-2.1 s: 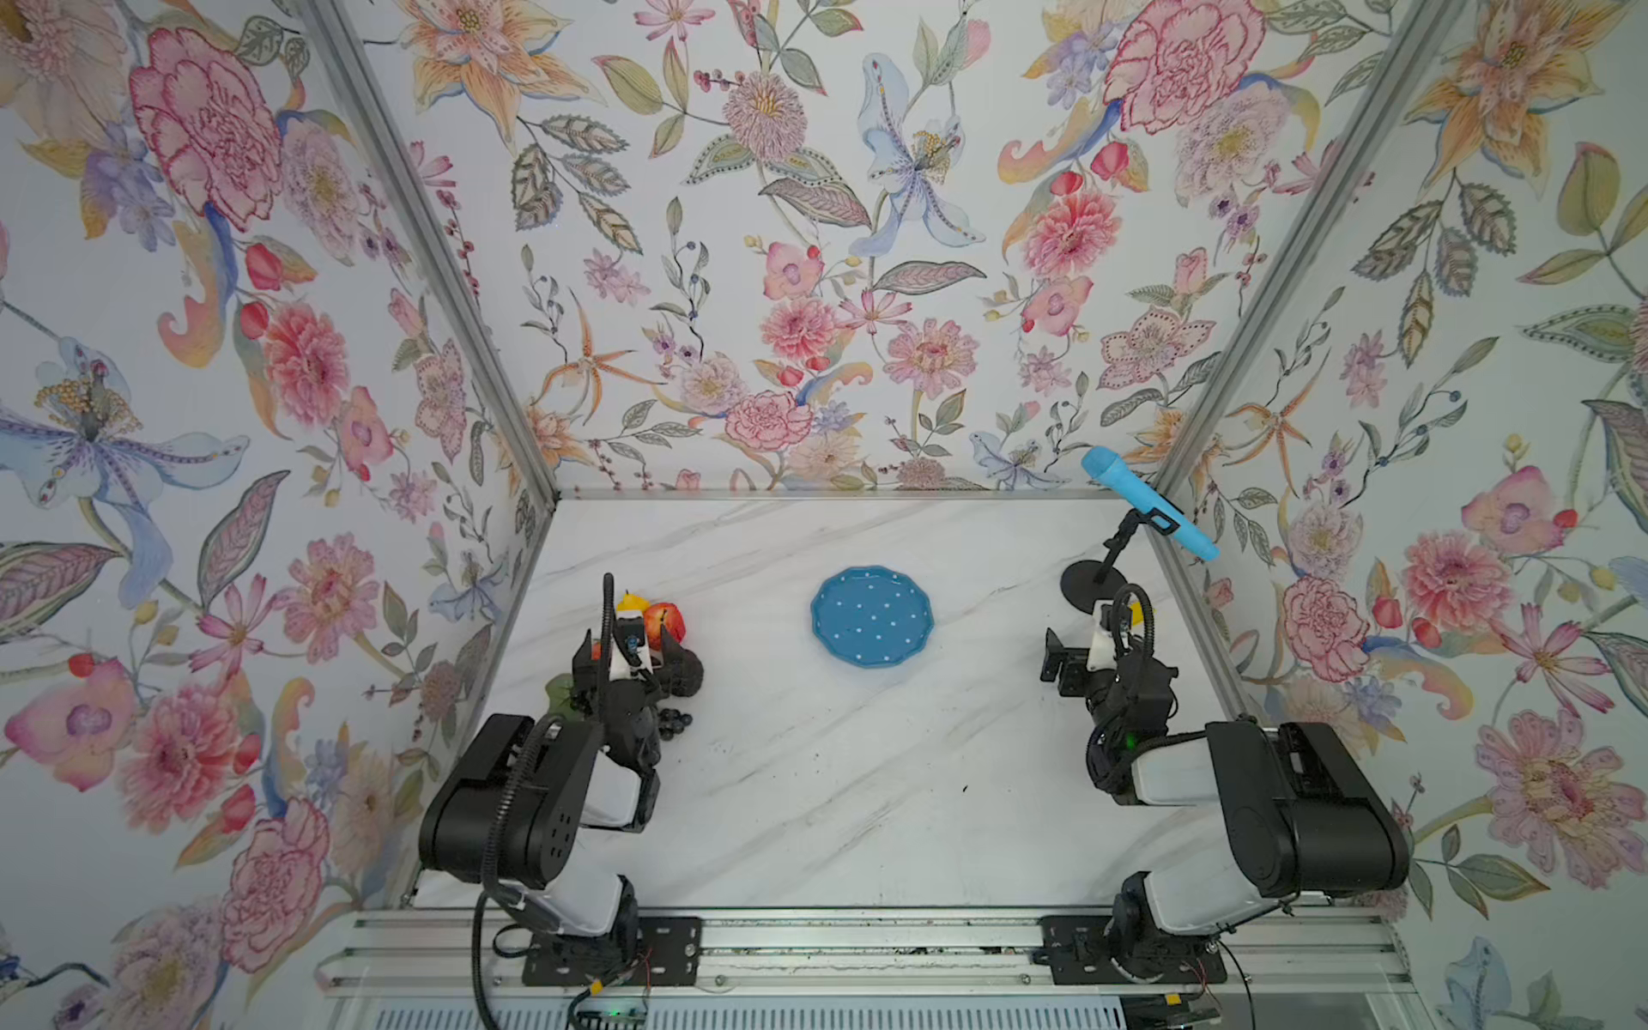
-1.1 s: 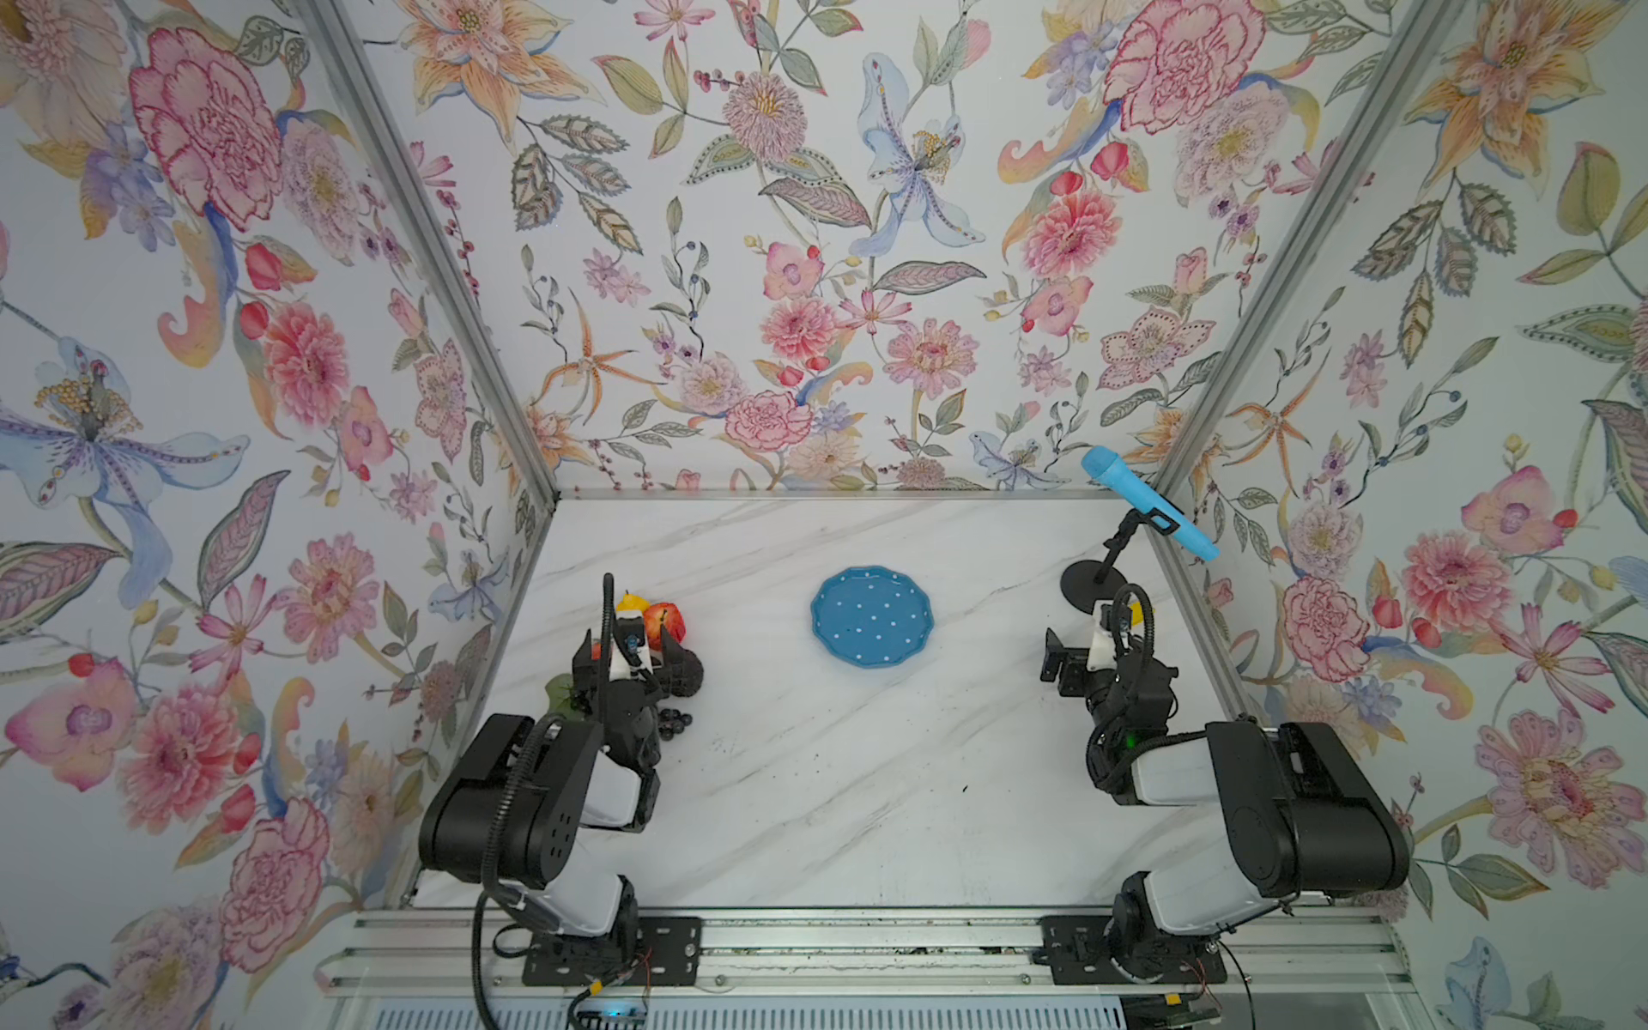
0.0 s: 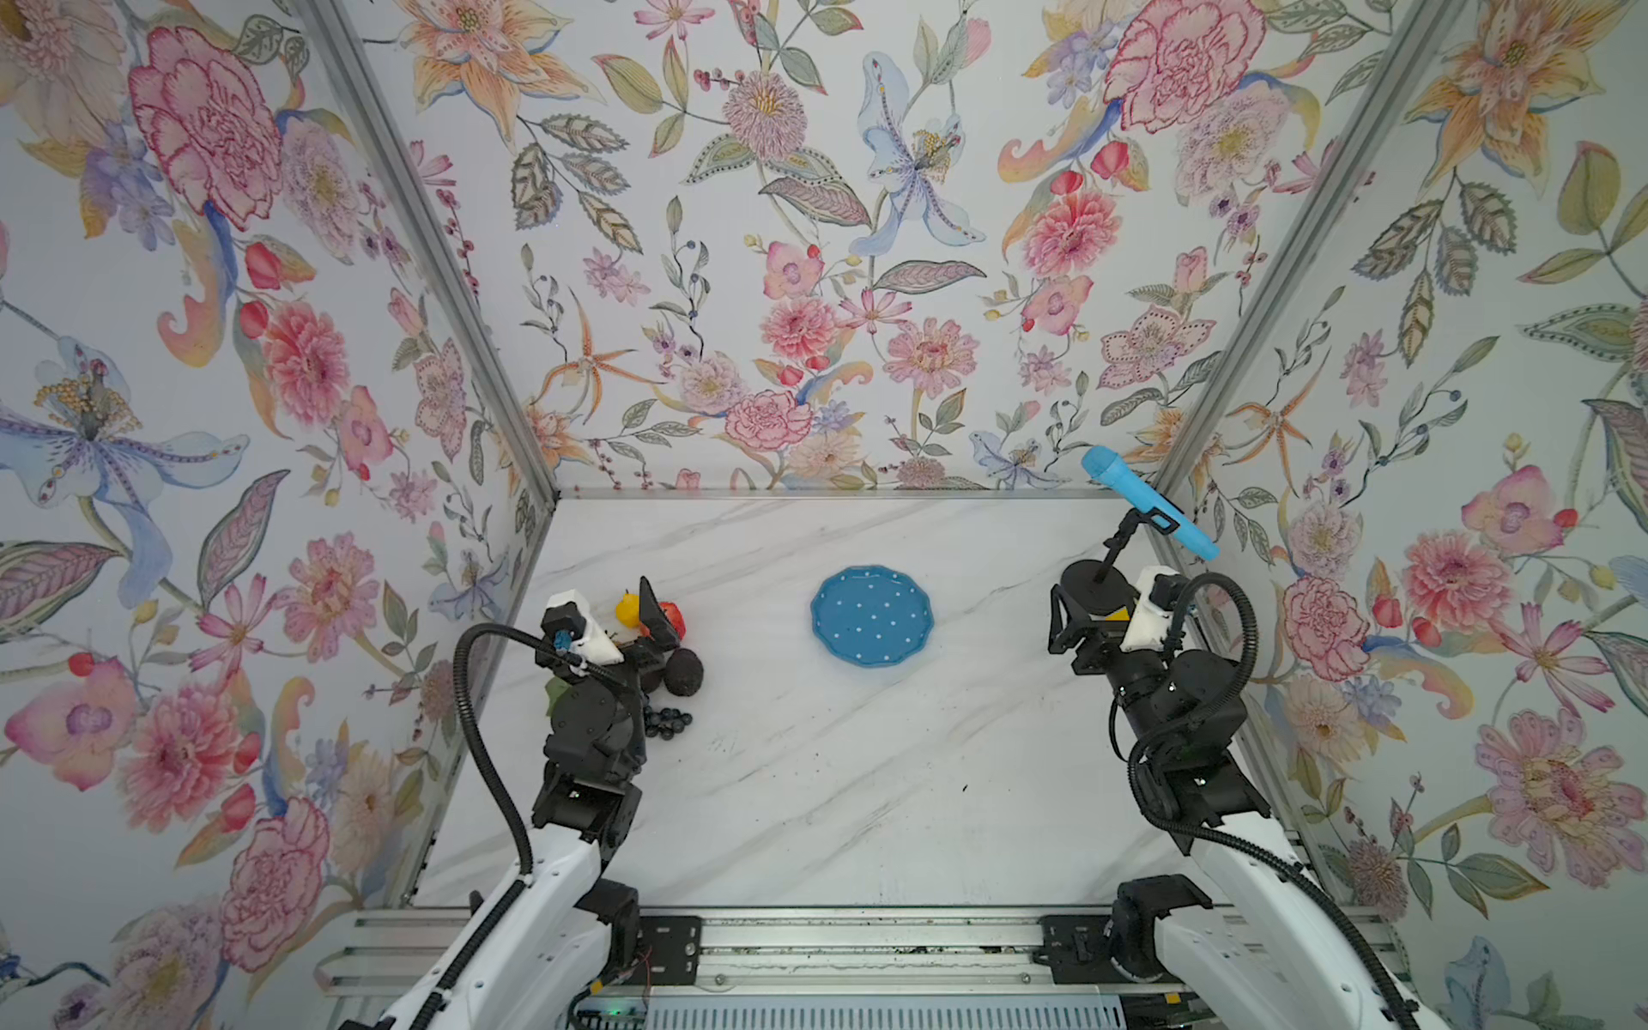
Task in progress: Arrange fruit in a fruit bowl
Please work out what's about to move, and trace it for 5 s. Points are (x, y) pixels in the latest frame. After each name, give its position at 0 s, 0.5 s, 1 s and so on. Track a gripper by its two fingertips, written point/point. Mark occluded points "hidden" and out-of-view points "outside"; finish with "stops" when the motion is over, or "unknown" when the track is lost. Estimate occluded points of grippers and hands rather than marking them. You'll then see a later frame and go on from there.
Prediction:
dark avocado: (680, 672) (680, 672) (680, 672) (680, 672) hidden hidden hidden (790, 631) (860, 633) (883, 644) (891, 652)
robot's left gripper: (572, 604)/(646, 582) (626, 615)/(689, 592) (642, 663)/(698, 649) (654, 666)/(703, 656) (662, 675)/(708, 665) (668, 685)/(711, 677) (688, 673)/(721, 668) (790, 632)/(820, 641) (857, 631)/(884, 654) (876, 642)/(902, 668) (882, 649)/(907, 678)
robot's right gripper: (1056, 589)/(1124, 590) (1044, 626)/(1095, 641) (1010, 637)/(1066, 649) (1012, 638)/(1068, 650) (1011, 638)/(1067, 650) (1010, 640)/(1065, 652) (1009, 644)/(1065, 657) (972, 646)/(1019, 659) (912, 651)/(951, 657) (890, 648)/(925, 649) (875, 652)/(906, 651)

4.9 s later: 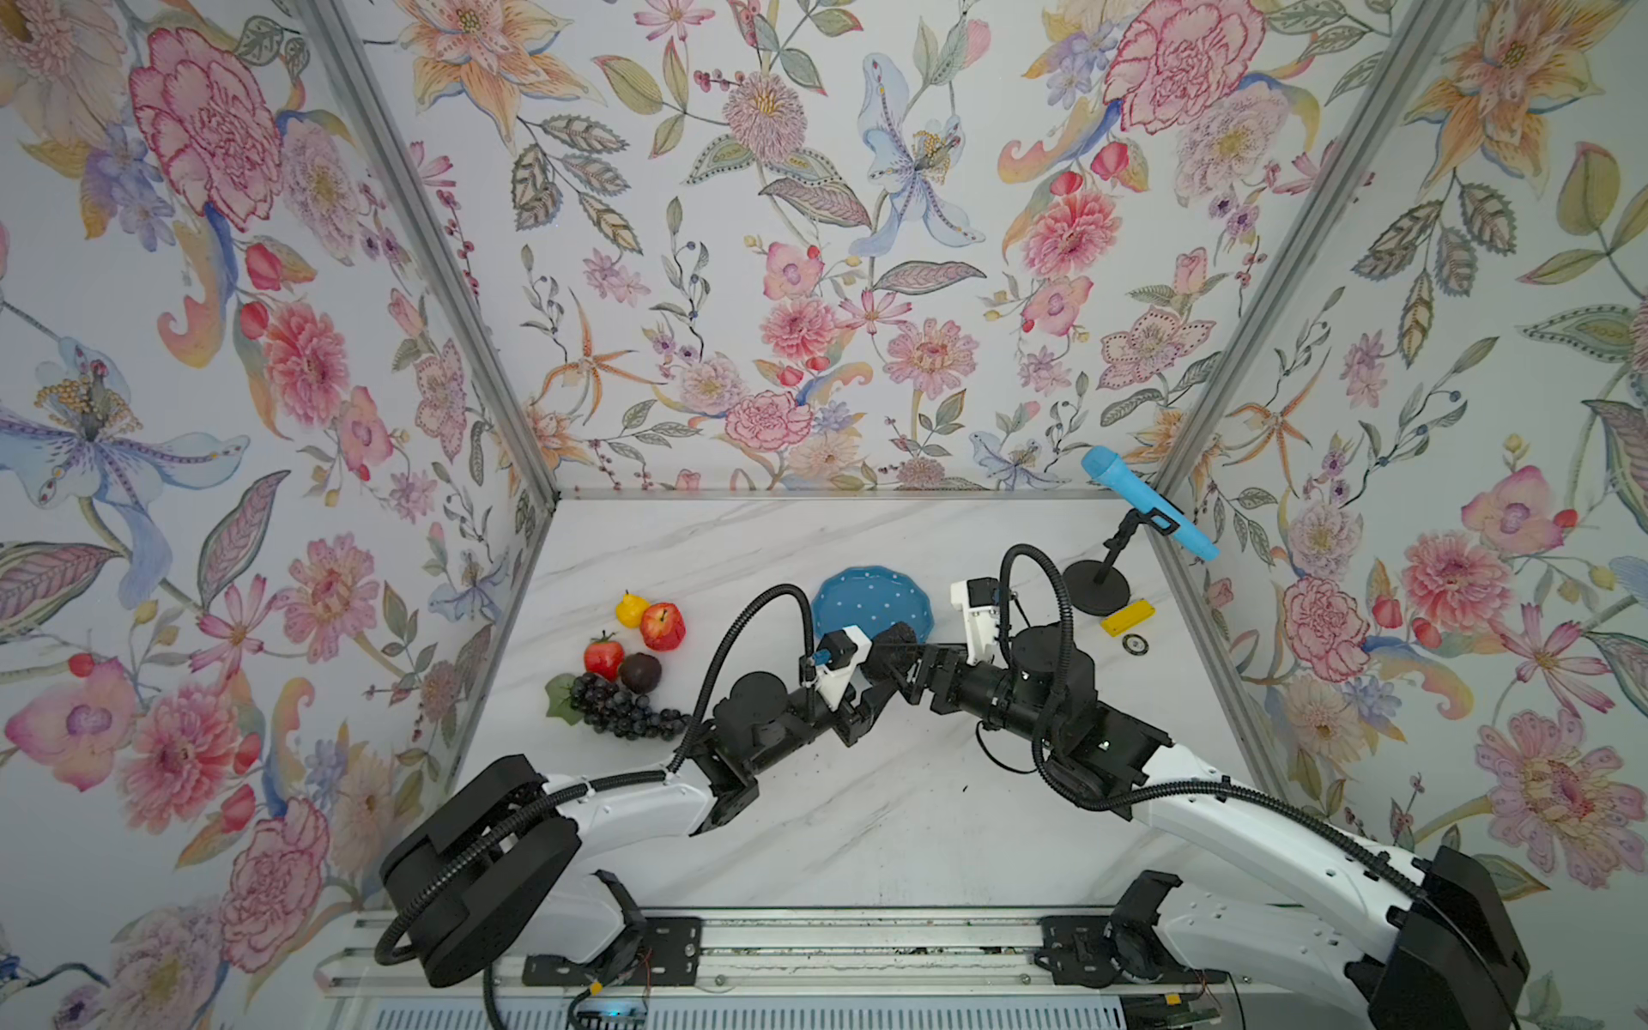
dark avocado: (891, 651) (891, 653) (897, 650) (919, 622) (927, 595) (913, 595) stops
robot's left gripper: (881, 648)/(906, 677) (882, 649)/(907, 679) (872, 638)/(916, 689) (802, 633)/(858, 677) (744, 646)/(808, 672) (740, 650)/(804, 676) (741, 651)/(804, 677) (738, 650)/(802, 674) (736, 655)/(799, 676) (713, 620)/(781, 626) (626, 618)/(695, 607)
robot's right gripper: (876, 651)/(907, 650) (872, 657)/(898, 655) (876, 658)/(898, 657) (928, 607)/(957, 609) (911, 596)/(943, 591) (899, 600)/(931, 592) (894, 604)/(927, 594) (892, 606)/(934, 592) (885, 602)/(936, 586) (906, 583)/(963, 569) (950, 633)/(1010, 625)

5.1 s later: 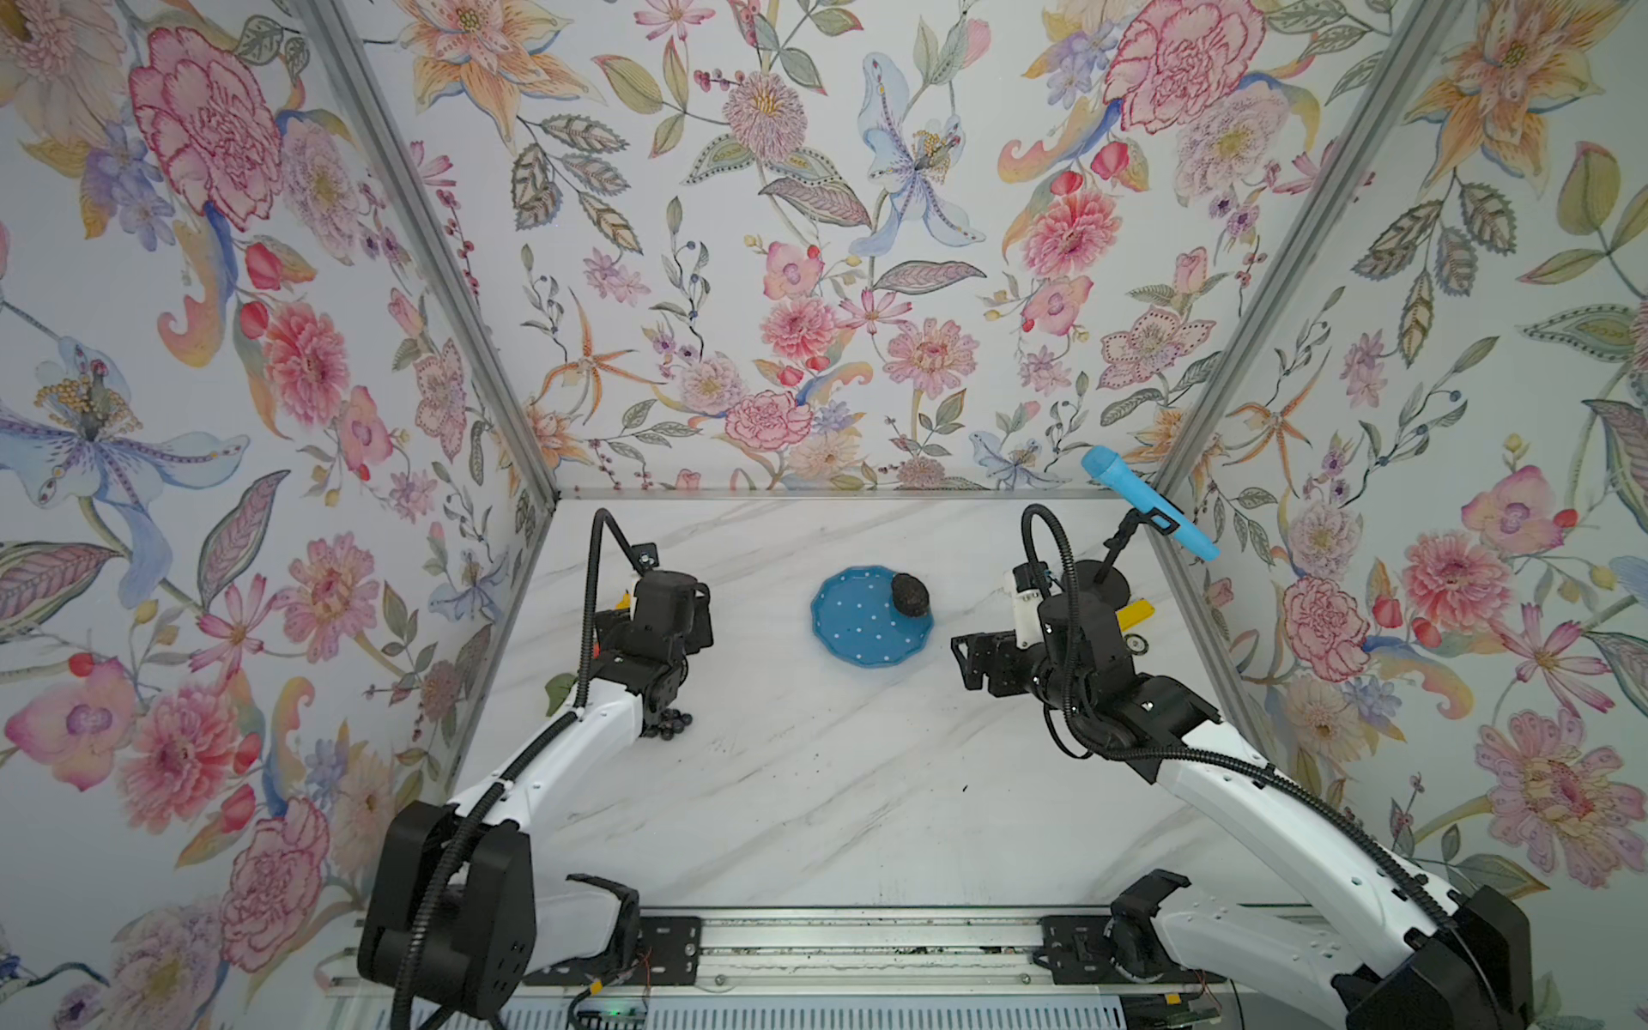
robot's left gripper: (620, 618)/(688, 607) (628, 614)/(690, 607) (638, 619)/(693, 615) (640, 625)/(689, 621) (640, 626)/(688, 623) (644, 627)/(685, 624) (653, 620)/(692, 618) (742, 575)/(782, 578) (831, 552)/(869, 560) (849, 556)/(885, 566) (852, 562)/(887, 571)

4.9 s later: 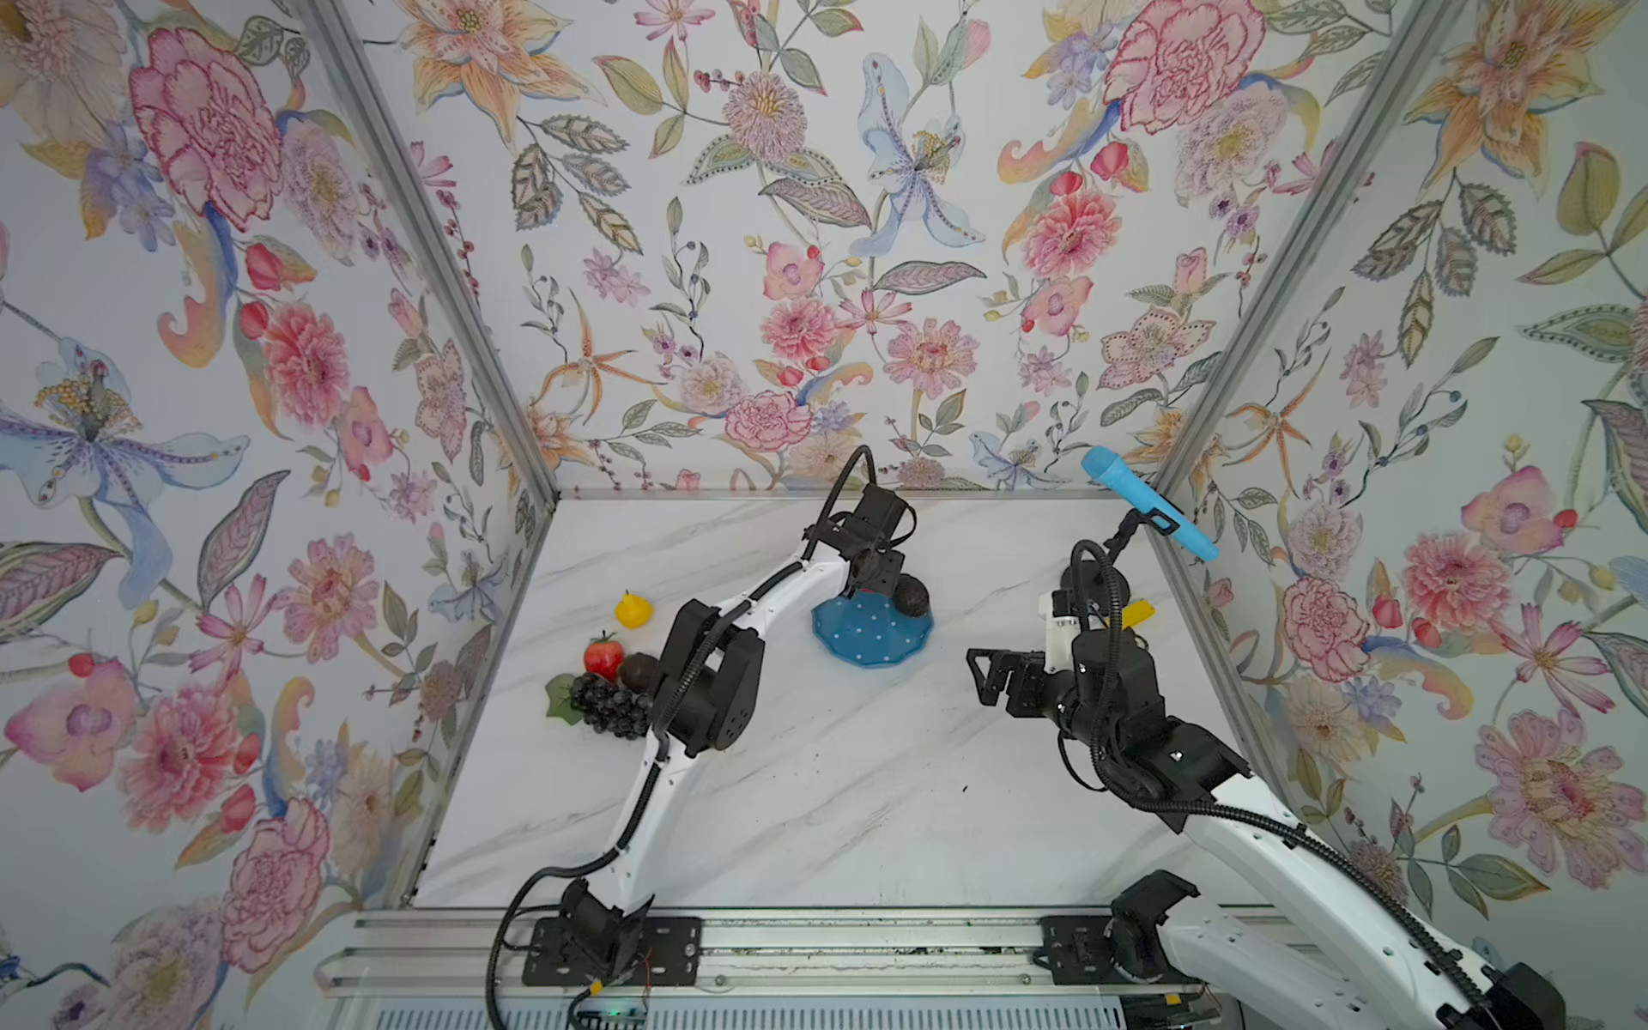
robot's left gripper: (852, 561)/(887, 571) (852, 564)/(887, 574) (854, 568)/(890, 578) (851, 567)/(892, 579) (844, 573)/(888, 586) (825, 566)/(874, 578) (718, 593)/(774, 595) (631, 642)/(687, 634) (629, 678)/(682, 662) (634, 676)/(687, 662) (642, 643)/(693, 632)

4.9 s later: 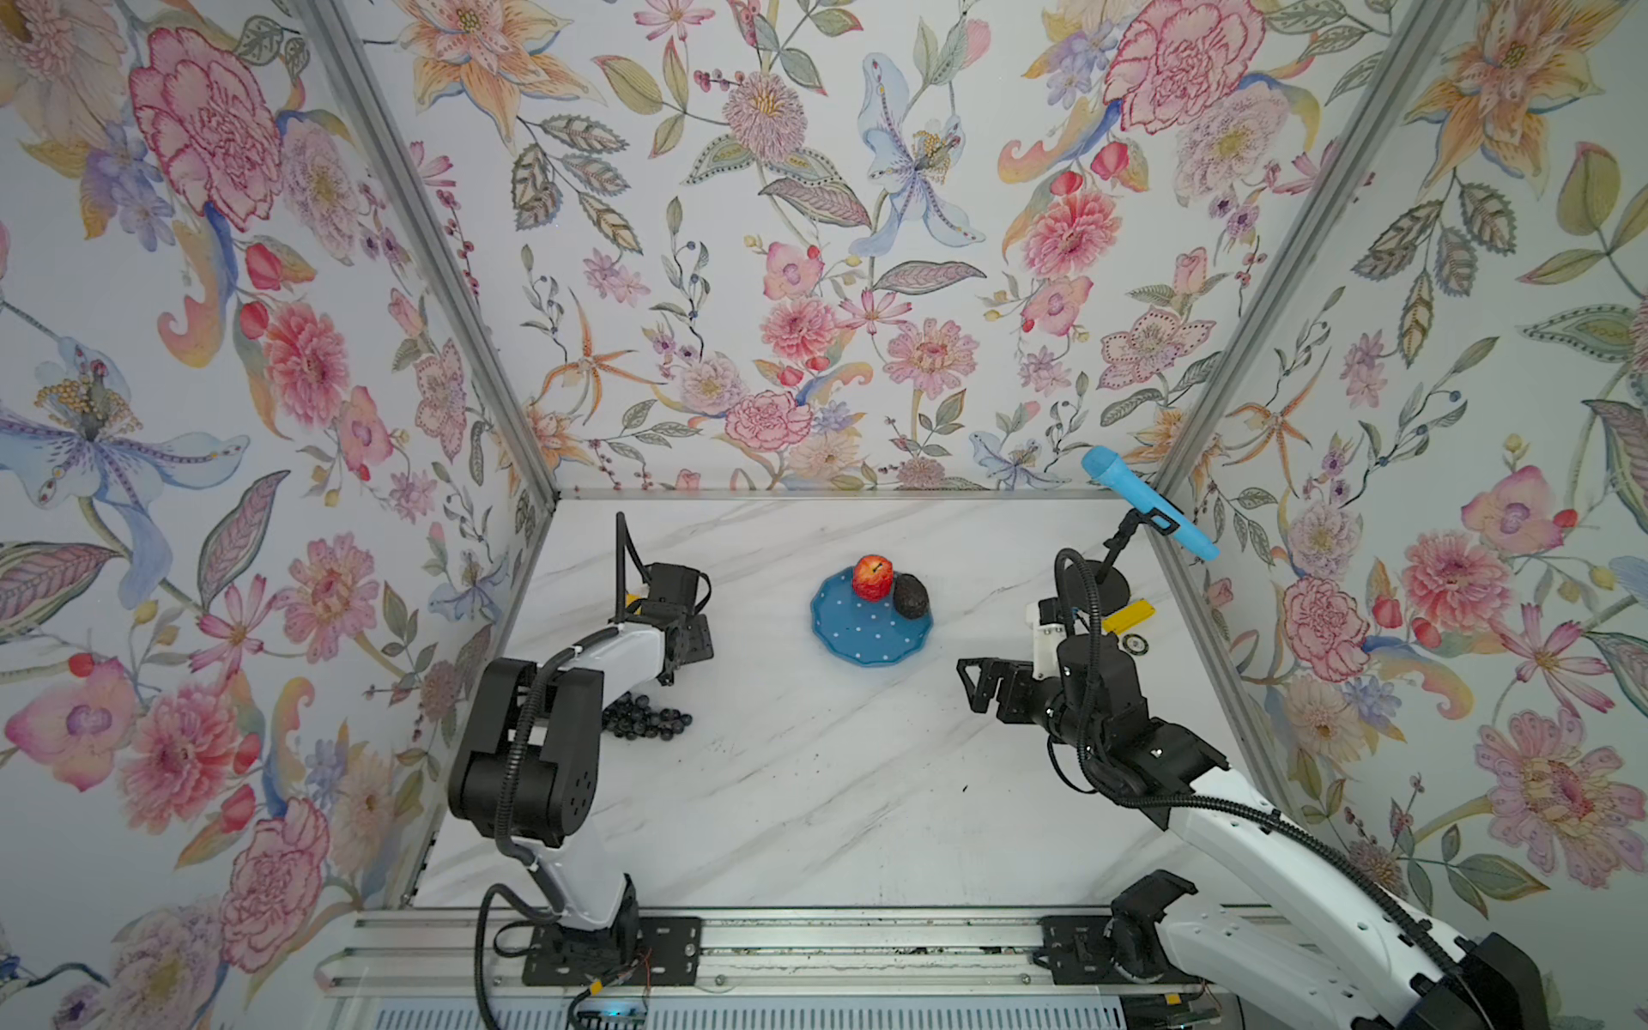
dark brown fruit with green leaves: hidden hidden hidden hidden hidden (809, 610) (870, 664) (883, 673) (891, 680) stops
robot's left gripper: (640, 651)/(691, 639) (635, 645)/(693, 633) (639, 646)/(689, 636) (644, 653)/(687, 644) (653, 654)/(687, 648) (767, 599)/(802, 610) (864, 641)/(889, 671) (883, 648)/(904, 683) (891, 656)/(911, 693) stops
robot's right gripper: (960, 664)/(1017, 668) (958, 666)/(1015, 670) (958, 664)/(1015, 668) (958, 664)/(1015, 668) (959, 664)/(1016, 668) (957, 657)/(1013, 662) (939, 650)/(987, 655) (920, 662)/(950, 661) (922, 658)/(935, 657) (915, 661)/(925, 660) (916, 663)/(920, 663)

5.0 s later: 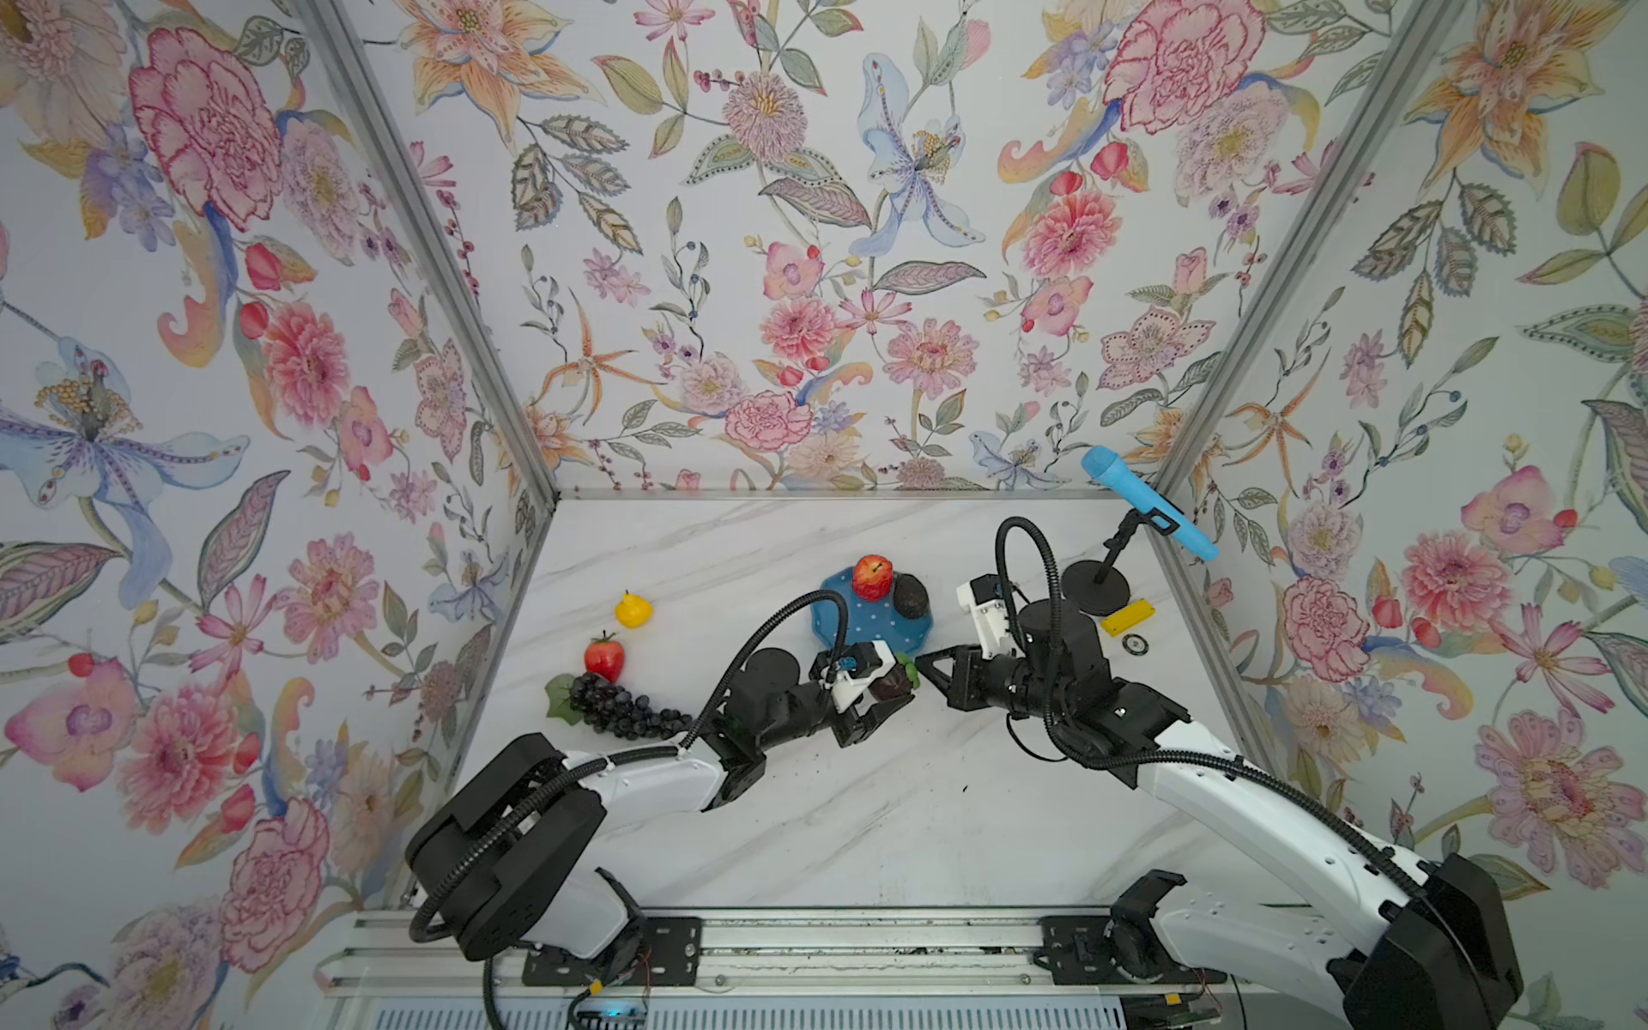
dark brown fruit with green leaves: (894, 682) (891, 680) (893, 657) (861, 621) (839, 605) hidden hidden hidden hidden hidden (834, 597)
robot's left gripper: (893, 659)/(913, 698) (890, 647)/(920, 701) (834, 641)/(881, 694) (712, 636)/(777, 652) (695, 659)/(760, 671) stops
robot's right gripper: (916, 663)/(920, 663) (918, 660)/(921, 660) (913, 642)/(916, 641) (868, 598)/(872, 596) (840, 584)/(843, 582) (831, 582)/(834, 579) (831, 573)/(835, 569) (829, 580)/(836, 574) (823, 583)/(840, 567) stops

